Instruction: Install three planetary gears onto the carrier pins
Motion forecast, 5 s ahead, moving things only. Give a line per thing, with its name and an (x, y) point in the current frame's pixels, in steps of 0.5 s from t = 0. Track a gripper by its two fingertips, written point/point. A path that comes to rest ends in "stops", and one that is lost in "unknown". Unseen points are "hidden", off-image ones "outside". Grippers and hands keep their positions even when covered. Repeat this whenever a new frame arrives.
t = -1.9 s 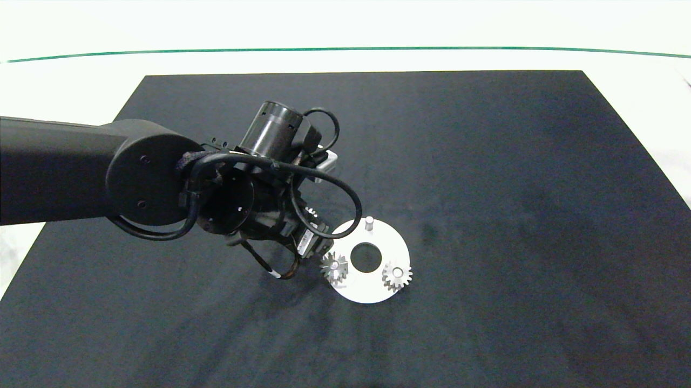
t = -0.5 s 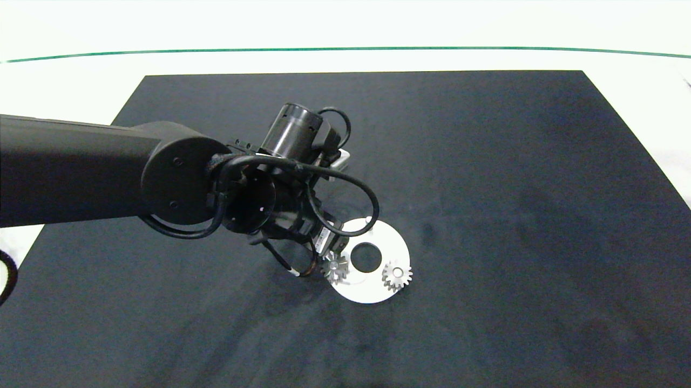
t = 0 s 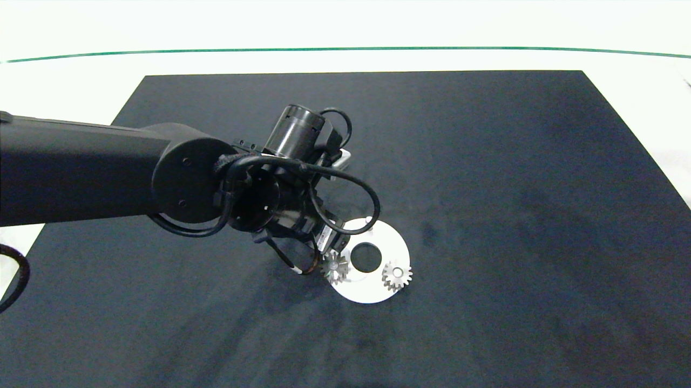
silver planetary gear: hidden hidden hidden hidden hidden hidden hidden hidden hidden (318, 205) (347, 209)
robot's left gripper: (294, 207)/(341, 237) (292, 202)/(339, 231) (285, 199)/(331, 228) (277, 200)/(322, 229) (280, 202)/(320, 229) (284, 206)/(317, 229) (291, 210)/(316, 228) (294, 211)/(313, 224) (296, 214)/(308, 223) (302, 201)/(310, 207) (341, 204)/(349, 212)

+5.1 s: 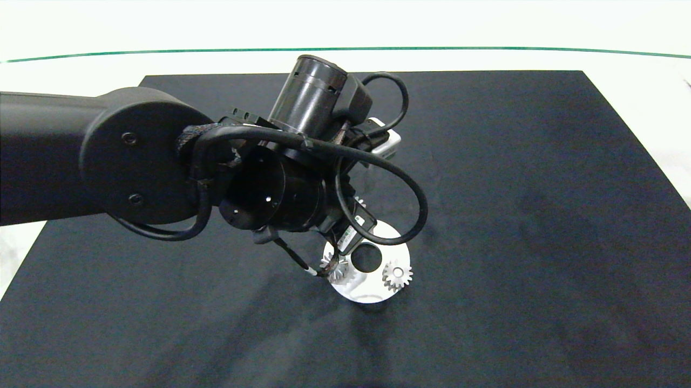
silver planetary gear: (352, 210) (373, 212) hidden hidden hidden hidden hidden hidden hidden hidden hidden
robot's left gripper: (345, 203)/(353, 211) (364, 203)/(371, 210) (367, 207)/(374, 215) (361, 206)/(368, 213) (351, 209)/(357, 216) (356, 207)/(362, 215) (361, 211)/(368, 219) (366, 213)/(372, 220) (365, 212)/(371, 220) (365, 208)/(371, 216) (371, 205)/(377, 213)

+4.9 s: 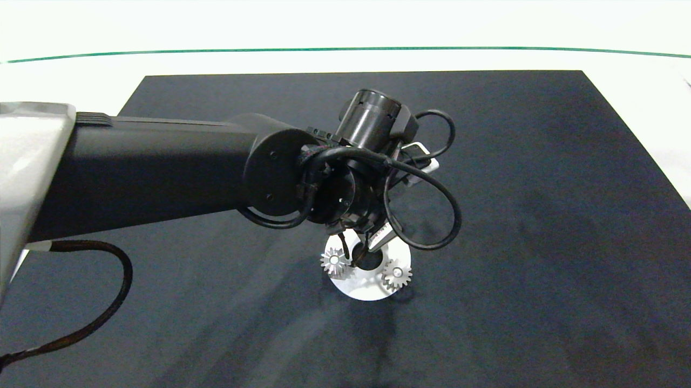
robot's left gripper: (371, 205)/(377, 213) (370, 206)/(375, 214) (370, 208)/(376, 216) (368, 212)/(374, 220) (371, 212)/(376, 220) (358, 196)/(390, 245) (354, 197)/(384, 248) (346, 179)/(378, 229) (341, 183)/(370, 230) (335, 190)/(363, 240) (337, 188)/(365, 239)

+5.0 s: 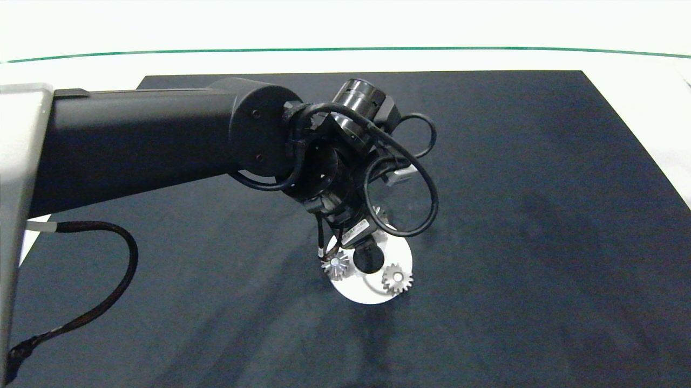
robot's left gripper: (337, 188)/(365, 239) (341, 181)/(370, 231) (332, 184)/(360, 236) (335, 194)/(361, 247) (327, 205)/(357, 255) (286, 187)/(330, 238) (283, 145)/(347, 181) (316, 111)/(382, 135) (307, 77)/(375, 93) (311, 108)/(371, 136) (322, 131)/(376, 163)

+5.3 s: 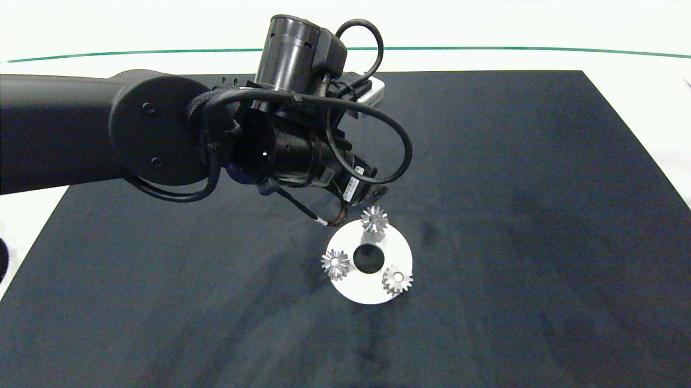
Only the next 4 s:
robot's left gripper: (330, 149)/(380, 183) (329, 161)/(375, 197) (331, 168)/(376, 205) (336, 171)/(380, 208) (337, 173)/(380, 210) (335, 164)/(377, 202) (331, 168)/(374, 206) (336, 169)/(378, 207) (330, 158)/(374, 196)

